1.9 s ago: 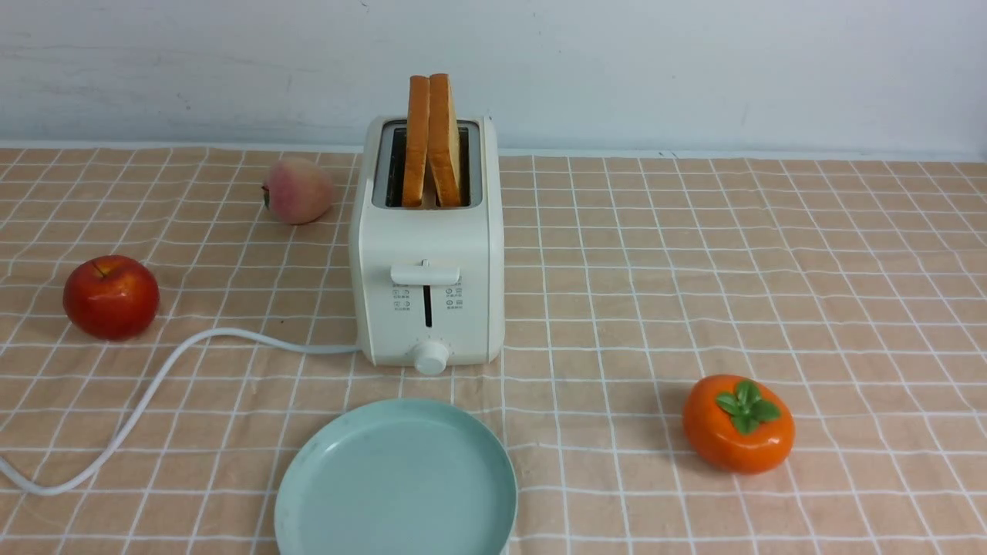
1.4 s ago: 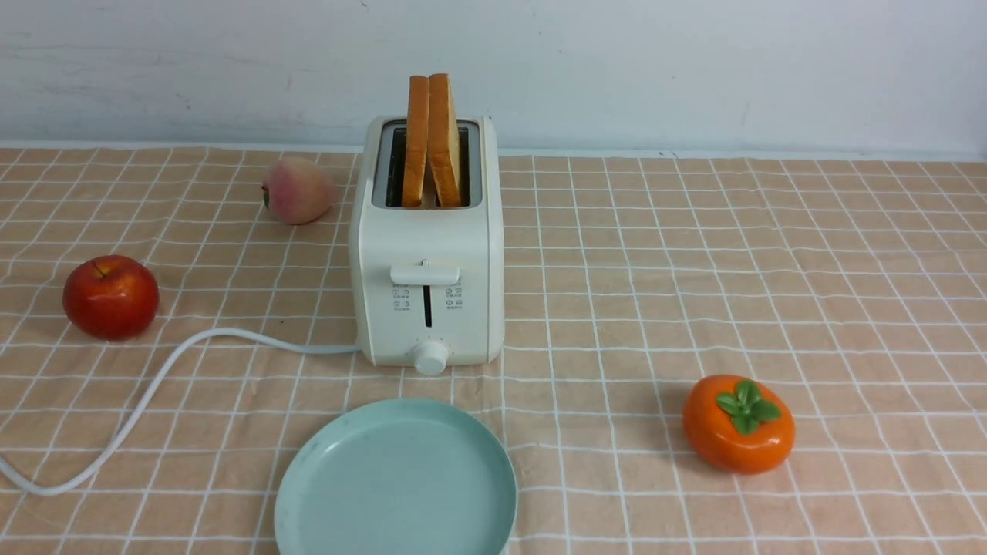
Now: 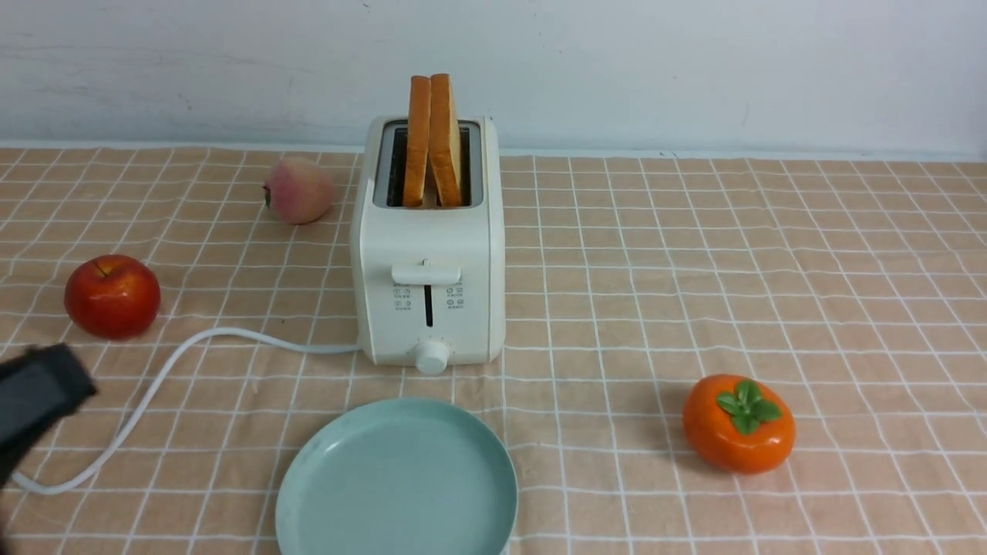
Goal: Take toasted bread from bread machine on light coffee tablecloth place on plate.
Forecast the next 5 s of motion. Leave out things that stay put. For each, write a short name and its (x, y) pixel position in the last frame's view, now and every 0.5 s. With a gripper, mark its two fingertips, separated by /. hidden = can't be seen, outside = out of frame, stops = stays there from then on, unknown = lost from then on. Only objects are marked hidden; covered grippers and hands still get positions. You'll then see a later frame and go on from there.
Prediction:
slice of toasted bread: (416, 143) (416, 143) (416, 143) (413, 142) (401, 136) (329, 86) (351, 337) (403, 428) (428, 442) (415, 471) (410, 478)
light blue round plate: (396, 489) (396, 489) (396, 489) (396, 489) (396, 489) (396, 489) (396, 489) (396, 489) (412, 473) stops
robot's left gripper: (63, 364)/(64, 364) (294, 221)/(294, 221) (374, 174)/(406, 174) (389, 173)/(438, 178) (408, 153)/(411, 153) outside (318, 372)/(320, 372) (388, 413)/(390, 413) (395, 472)/(401, 471) outside (119, 453)/(119, 453)
robot's right gripper: outside (980, 425)/(981, 425) outside outside outside outside outside outside (985, 375)/outside (972, 341)/(985, 344) (778, 261)/(791, 262)

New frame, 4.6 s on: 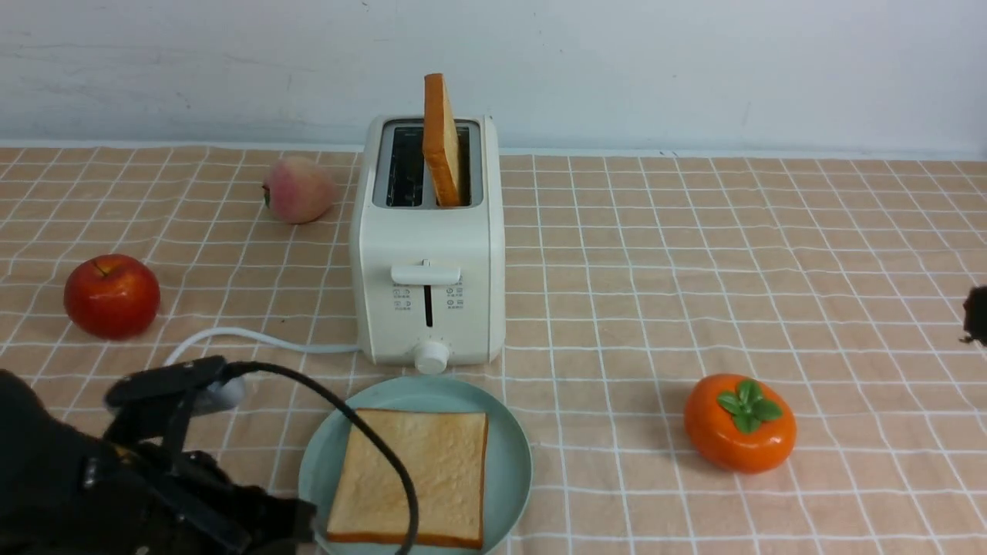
slice of toasted bread: (443, 142) (443, 142) (443, 142) (462, 93) (569, 41) (577, 245) (391, 415) (410, 438) (429, 464) stops
robot's left gripper: outside (69, 456)/(69, 456) outside outside outside outside outside outside outside outside outside
robot's right gripper: (962, 307)/(975, 310) (716, 243)/(731, 243) (455, 142)/(522, 125) (447, 148)/(466, 144) outside (568, 287)/(585, 281) (390, 392)/(404, 393) (401, 423)/(431, 421) (589, 326)/(617, 322) outside outside

